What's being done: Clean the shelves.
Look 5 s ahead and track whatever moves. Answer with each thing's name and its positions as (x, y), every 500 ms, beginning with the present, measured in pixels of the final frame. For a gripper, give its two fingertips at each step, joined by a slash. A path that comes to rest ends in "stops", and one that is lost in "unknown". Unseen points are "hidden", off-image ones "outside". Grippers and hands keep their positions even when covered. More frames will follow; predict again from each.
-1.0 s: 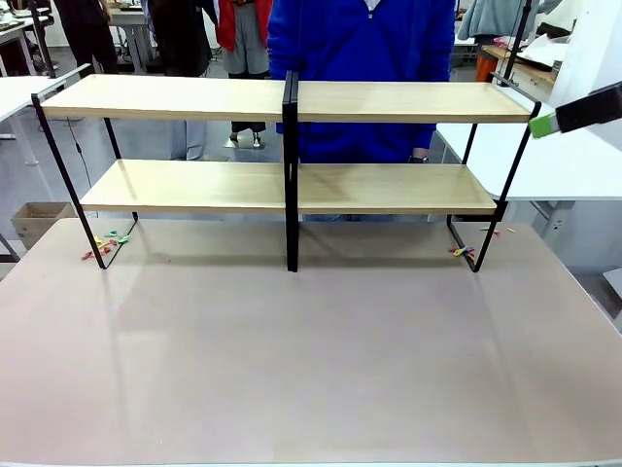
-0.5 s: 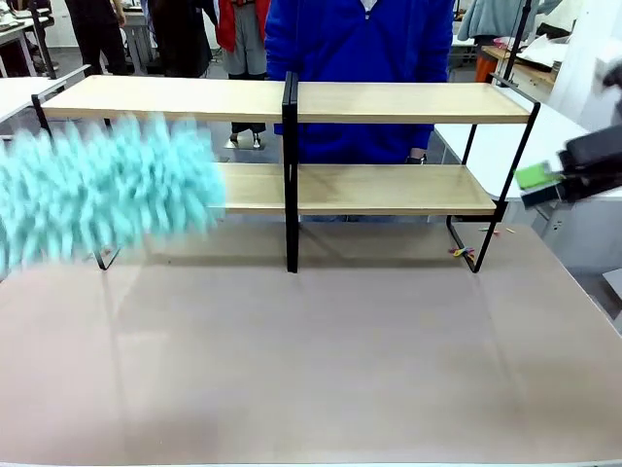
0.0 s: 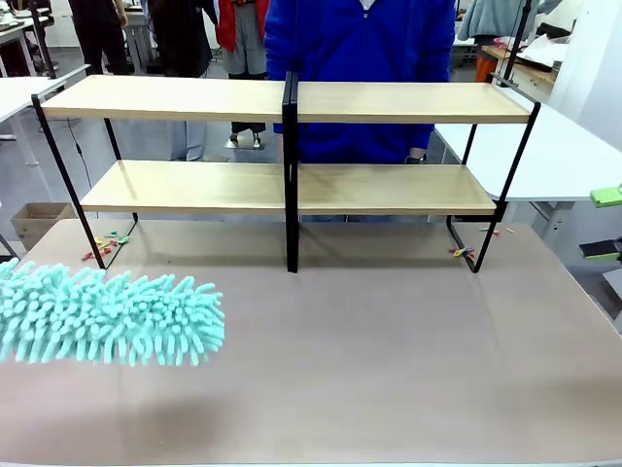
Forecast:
turquoise microfiber duster: (107, 316) (110, 283) (114, 284) (113, 286) (113, 283) (111, 287) (107, 302) (106, 310) (109, 315) (113, 321) (117, 326)
robot's right gripper: (583, 256)/(593, 204) (570, 249)/(579, 201) stops

